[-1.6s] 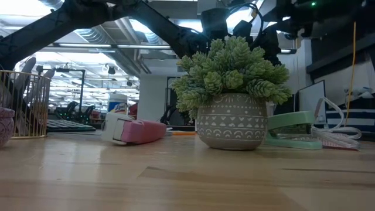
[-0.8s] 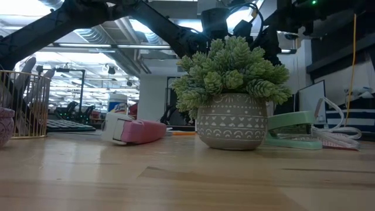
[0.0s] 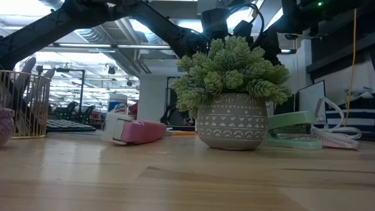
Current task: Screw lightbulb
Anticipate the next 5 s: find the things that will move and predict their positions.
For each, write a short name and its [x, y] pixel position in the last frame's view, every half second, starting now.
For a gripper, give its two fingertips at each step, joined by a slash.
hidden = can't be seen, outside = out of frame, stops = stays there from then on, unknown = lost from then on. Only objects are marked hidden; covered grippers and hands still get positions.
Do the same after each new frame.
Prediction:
robot's left gripper: [275, 58]/[283, 54] [275, 59]/[283, 55] [275, 58]/[283, 54] [275, 58]/[283, 55] [275, 60]/[284, 56] [274, 59]/[288, 56] [267, 58]/[283, 57] [255, 57]/[272, 58] [271, 47]/[292, 51] [252, 78]/[263, 76] [240, 88]/[252, 86]
robot's right gripper: [270, 33]/[273, 35] [270, 23]/[273, 26] [264, 30]/[267, 33] [265, 34]/[269, 36] stops

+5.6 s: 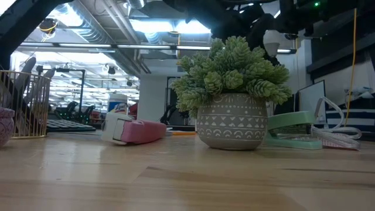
robot's left gripper: [264, 67]/[267, 66] [272, 43]/[272, 43] [272, 28]/[272, 28] [265, 33]/[265, 33] [261, 36]/[261, 36] [256, 39]/[256, 39] [271, 33]/[271, 33] [268, 33]/[268, 33] [263, 39]/[263, 39] [257, 42]/[257, 42] [257, 43]/[257, 43]
robot's right gripper: [265, 34]/[269, 36] [265, 34]/[269, 36] [265, 34]/[269, 36] [264, 33]/[268, 36] [265, 33]/[268, 36] [264, 33]/[268, 35] [264, 33]/[268, 35] [264, 33]/[268, 36] [264, 32]/[267, 35] [263, 31]/[266, 34] [267, 23]/[269, 27]

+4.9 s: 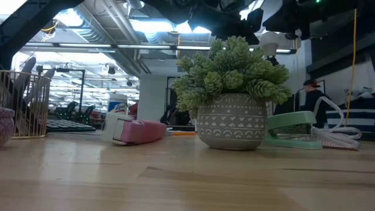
robot's left gripper: [257, 43]/[257, 43] [257, 44]/[257, 44] [256, 51]/[256, 51] [267, 41]/[267, 41] [261, 7]/[261, 7] [246, 27]/[246, 27] [251, 22]/[251, 22] [260, 27]/[260, 27] [260, 29]/[260, 29] [263, 31]/[263, 31] [265, 29]/[265, 29]
robot's right gripper: [264, 26]/[267, 30] [273, 23]/[276, 27] [279, 26]/[283, 29] [284, 37]/[289, 38] [297, 33]/[300, 35] [297, 40]/[300, 42] [288, 38]/[292, 39] [281, 46]/[285, 47] [279, 48]/[283, 49] stops

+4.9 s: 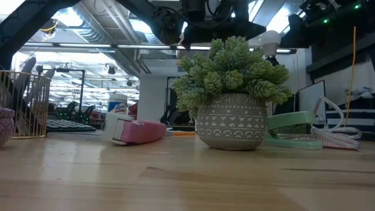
robot's left gripper: [265, 29]/[265, 29] [266, 25]/[266, 25] [268, 39]/[268, 39] [266, 38]/[266, 38] [264, 44]/[264, 44] [268, 42]/[268, 42] [269, 27]/[269, 27] [265, 18]/[265, 18] [249, 44]/[249, 44] [249, 50]/[249, 50] [254, 46]/[254, 46]
robot's right gripper: [277, 47]/[281, 49] [277, 47]/[281, 49] [277, 46]/[280, 48] [276, 45]/[279, 47] [277, 50]/[280, 52] [282, 45]/[285, 47] [283, 47]/[286, 49] [288, 69]/[291, 70] [282, 57]/[285, 59] [278, 29]/[280, 33] [270, 32]/[273, 36]

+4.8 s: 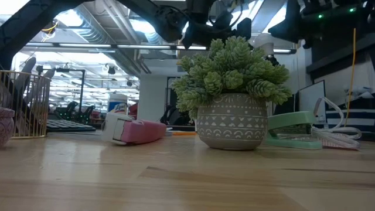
robot's left gripper: [253, 47]/[253, 47] [255, 45]/[255, 45] [256, 44]/[256, 44] [256, 44]/[256, 44] [256, 44]/[256, 44] [256, 44]/[256, 44] [257, 44]/[257, 44] [258, 44]/[258, 44] [265, 34]/[265, 34] [269, 31]/[269, 31] [265, 33]/[265, 33]
robot's right gripper: [270, 33]/[272, 36] [272, 30]/[274, 33] [271, 28]/[273, 32] [269, 18]/[271, 22] [267, 23]/[268, 28] [268, 31]/[270, 35] [269, 33]/[271, 37] stops

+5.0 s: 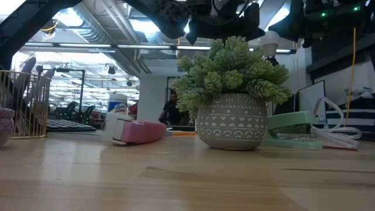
white light bulb: [269, 43] [269, 43] [269, 43] [269, 43] [269, 43] [268, 43] [265, 44] [262, 45] stops
lamp base with black socket and white cord: [268, 97] [268, 97] [268, 97] [268, 97] [268, 97] [268, 97] [264, 97] [259, 97] stops
robot's left gripper: [265, 33]/[265, 33] [260, 36]/[260, 36] [255, 39]/[255, 39] [263, 24]/[263, 24] [275, 31]/[275, 31] [268, 36]/[268, 36] [258, 42]/[258, 42] [255, 45]/[255, 45] [258, 50]/[258, 50] [257, 59]/[257, 59] [261, 61]/[261, 61]
robot's right gripper: [269, 35]/[271, 38] [268, 34]/[271, 38] [268, 33]/[270, 37] [268, 34]/[270, 38] [268, 33]/[270, 37] [267, 33]/[269, 37] [268, 35]/[270, 39] [267, 34]/[269, 38] [269, 33]/[271, 37] [269, 34]/[271, 39] [278, 21]/[279, 25]

